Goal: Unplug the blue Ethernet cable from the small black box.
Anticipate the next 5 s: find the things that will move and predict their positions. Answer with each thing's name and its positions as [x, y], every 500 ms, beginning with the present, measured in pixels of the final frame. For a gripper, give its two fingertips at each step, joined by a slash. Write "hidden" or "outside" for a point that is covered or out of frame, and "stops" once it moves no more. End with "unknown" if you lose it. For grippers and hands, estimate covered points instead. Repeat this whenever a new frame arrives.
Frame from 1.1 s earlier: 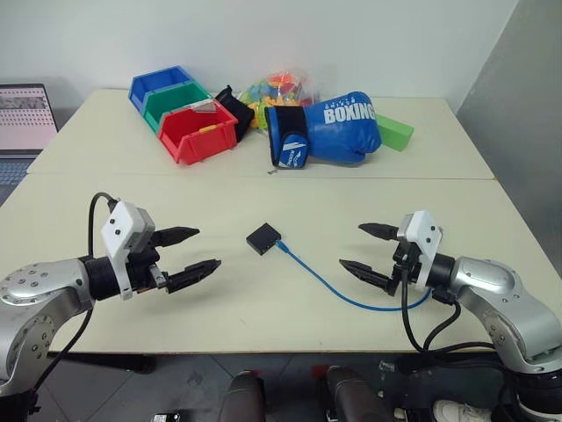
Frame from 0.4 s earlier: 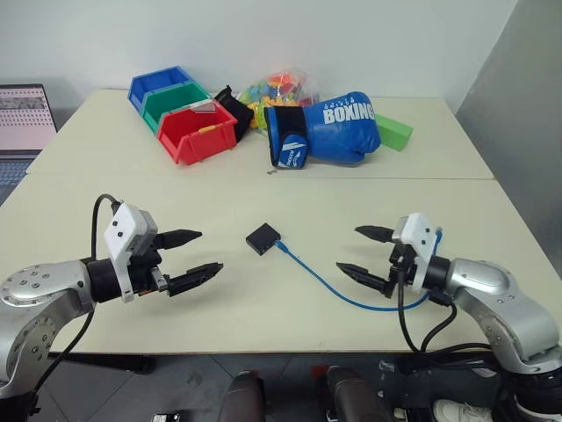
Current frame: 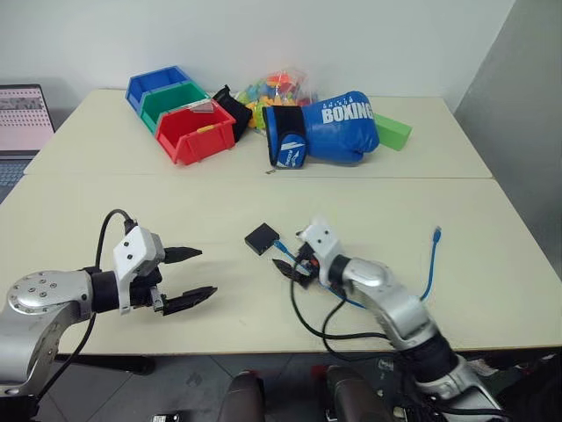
small black box: [263, 238] [265, 238] [266, 238] [258, 244] [257, 251] [256, 258] [258, 263] [260, 270] [260, 272] [261, 273] [262, 278]
blue Ethernet cable: [369, 280] [370, 280] [373, 276] [378, 268] [378, 269] [378, 271] [379, 273] [381, 276] [382, 278] [382, 280] [383, 283]
left gripper: [202, 252]/[218, 288] [204, 255]/[218, 291] [209, 249]/[224, 278] [240, 242]/[249, 261] [249, 247]/[256, 260] [259, 253]/[263, 259] [262, 258]/[264, 266] [263, 265]/[264, 276] [264, 266]/[265, 279] [265, 268]/[266, 280] [265, 272]/[266, 284]
right gripper: [296, 233]/[271, 258] [289, 240]/[275, 252] [288, 237]/[284, 243] [280, 231]/[279, 239] [279, 235]/[279, 244] [278, 239]/[278, 249] [280, 242]/[279, 258] [284, 246]/[279, 270] [283, 255]/[279, 274] [283, 259]/[280, 272] [284, 266]/[282, 275]

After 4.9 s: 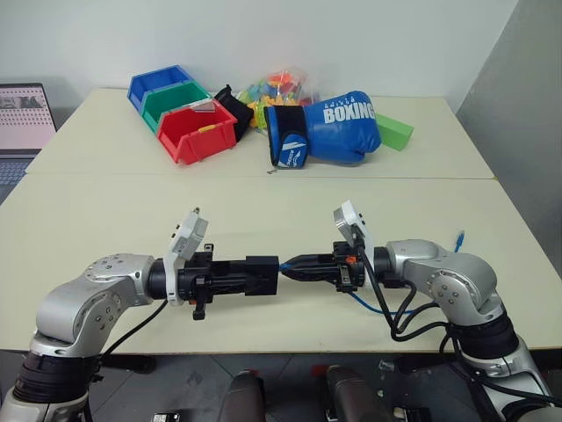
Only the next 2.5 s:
small black box: [262, 275] [254, 277] [244, 263] [232, 227] [205, 196] [205, 206]
blue Ethernet cable: [383, 281] [393, 281] [413, 269] [424, 262] stops
left gripper: [265, 269]/[266, 281] [257, 272]/[258, 283] [249, 258]/[251, 268] [234, 222]/[240, 231] [198, 198]/[213, 207] [183, 223]/[210, 234]
right gripper: [284, 263]/[281, 273] [305, 252]/[302, 260] [345, 215]/[342, 220] [346, 195]/[336, 211] [320, 200]/[301, 234] [312, 216]/[294, 251]

